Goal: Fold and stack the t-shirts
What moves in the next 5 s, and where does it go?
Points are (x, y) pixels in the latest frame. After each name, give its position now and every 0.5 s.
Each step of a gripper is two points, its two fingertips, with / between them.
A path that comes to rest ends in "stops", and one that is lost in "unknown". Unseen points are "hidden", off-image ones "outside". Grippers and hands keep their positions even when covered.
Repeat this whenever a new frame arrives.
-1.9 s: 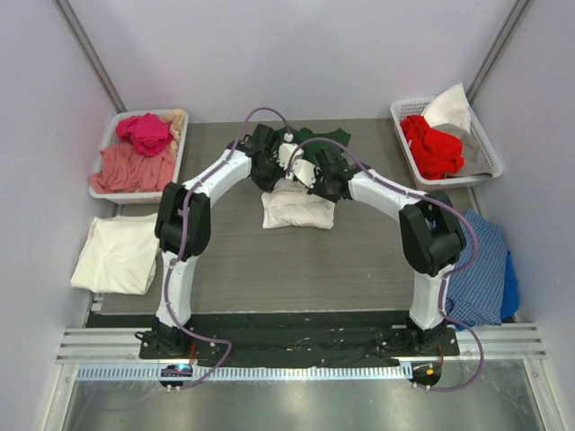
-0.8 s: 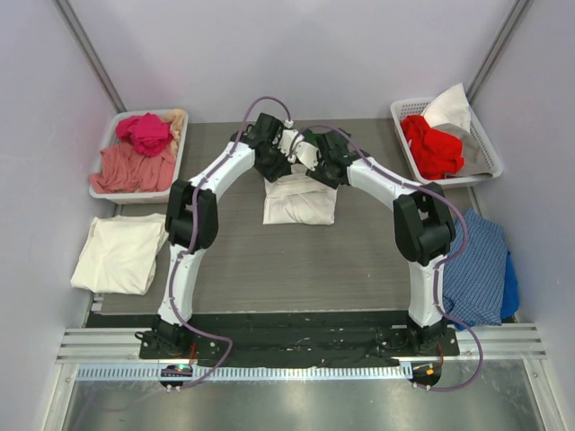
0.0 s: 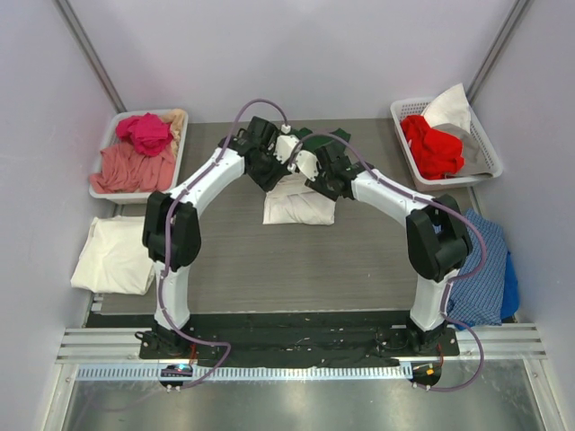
robot's left gripper: (264, 177)/(275, 189) (268, 184)/(277, 196) (267, 180)/(277, 190) (269, 174)/(279, 184) (274, 168)/(283, 177) (273, 158)/(282, 167) (264, 141)/(276, 149) (256, 130)/(270, 140) (255, 174)/(271, 189) (262, 208)/(276, 221) (262, 212)/(275, 224)
robot's right gripper: (328, 192)/(334, 182) (333, 200)/(338, 191) (330, 195)/(334, 186) (328, 192)/(332, 183) (328, 187)/(332, 178) (330, 175)/(334, 166) (333, 178)/(337, 169) (337, 175)/(343, 166) (328, 211)/(338, 193) (329, 231)/(338, 214) (328, 232)/(336, 216)

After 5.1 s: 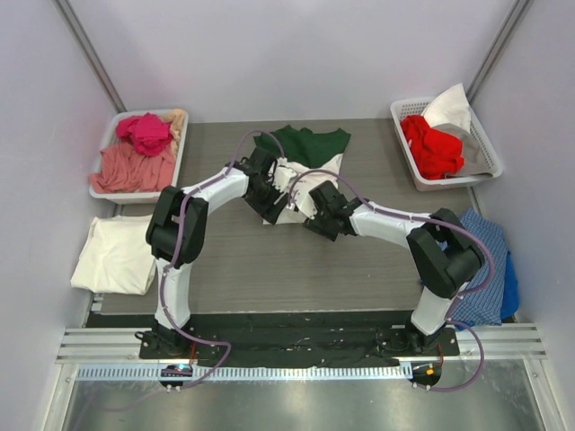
white and dark green t-shirt: (301, 173) (301, 173) (301, 173) (301, 174) (300, 199) (299, 212) (301, 204) (303, 192) (304, 187) stops
robot's left gripper: (263, 211)/(275, 223) (264, 210)/(275, 220) (265, 211)/(275, 220) (272, 217)/(273, 218) (263, 244)/(263, 245) (254, 252)/(254, 252) (270, 209)/(270, 209) (270, 186)/(270, 187) (269, 174)/(271, 176) (262, 160)/(270, 170) (262, 152)/(272, 163)
robot's right gripper: (329, 231)/(336, 215) (329, 224)/(336, 209) (326, 223)/(331, 211) (327, 218)/(327, 218) (328, 240)/(328, 240) (333, 252)/(333, 252) (342, 218)/(342, 218) (341, 192)/(341, 192) (340, 186)/(340, 186) (345, 186)/(348, 178) (343, 176)/(348, 167)

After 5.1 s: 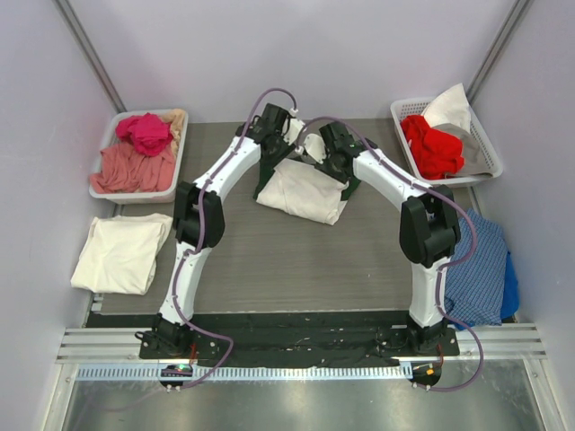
robot's left gripper: (263, 153)/(273, 163) (272, 153)/(282, 163) (272, 155)/(283, 166) (269, 154)/(279, 166) (268, 137)/(282, 149) (297, 169)/(308, 179) (295, 181)/(305, 191) (280, 158)/(294, 168) (245, 174)/(258, 172) (259, 183)/(270, 175) (275, 185)/(286, 178)
robot's right gripper: (342, 176)/(347, 167) (336, 182)/(340, 173) (341, 180)/(346, 172) (351, 176)/(356, 168) (354, 161)/(362, 153) (349, 185)/(358, 178) (346, 192)/(354, 185) (354, 181)/(364, 175) (357, 191)/(368, 184) (358, 193)/(369, 187) (366, 200)/(376, 194)

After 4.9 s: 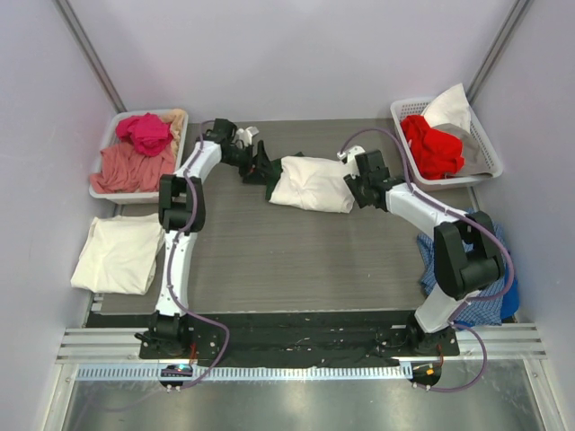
white and dark green t-shirt: (311, 182) (315, 183) (317, 184) (321, 186) (316, 196) (282, 221) (235, 223) (192, 238) (153, 249) (136, 250) (122, 253)
robot's left gripper: (269, 183)/(279, 176) (281, 187)/(292, 180) (288, 188)/(299, 183) (300, 192)/(306, 190) (296, 201)/(296, 201) (260, 223)/(260, 223) (211, 212)/(212, 213) (166, 233)/(167, 233) (126, 244)/(127, 245) (93, 250)/(94, 251) (71, 257)/(72, 257)
robot's right gripper: (363, 198)/(373, 191) (366, 189)/(376, 183) (361, 188)/(371, 183) (358, 189)/(368, 183) (362, 195)/(371, 189) (374, 192)/(384, 185) (376, 201)/(386, 194) (376, 203)/(386, 196) stops

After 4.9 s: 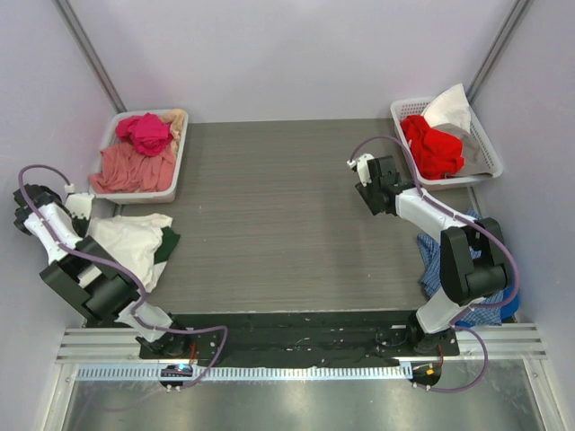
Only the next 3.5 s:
robot's left gripper: (78, 256)/(79, 256) (71, 256)/(74, 257) (64, 240)/(82, 242) (92, 241)/(107, 243) (113, 247)/(123, 247) (115, 227)/(126, 228) (116, 199)/(143, 195) (148, 184)/(176, 181)
robot's right gripper: (375, 206)/(385, 199) (375, 206)/(384, 200) (374, 207)/(384, 200) (374, 207)/(384, 201) (375, 207)/(384, 201) (375, 197)/(387, 191) (382, 190)/(399, 184) (394, 178)/(413, 175)

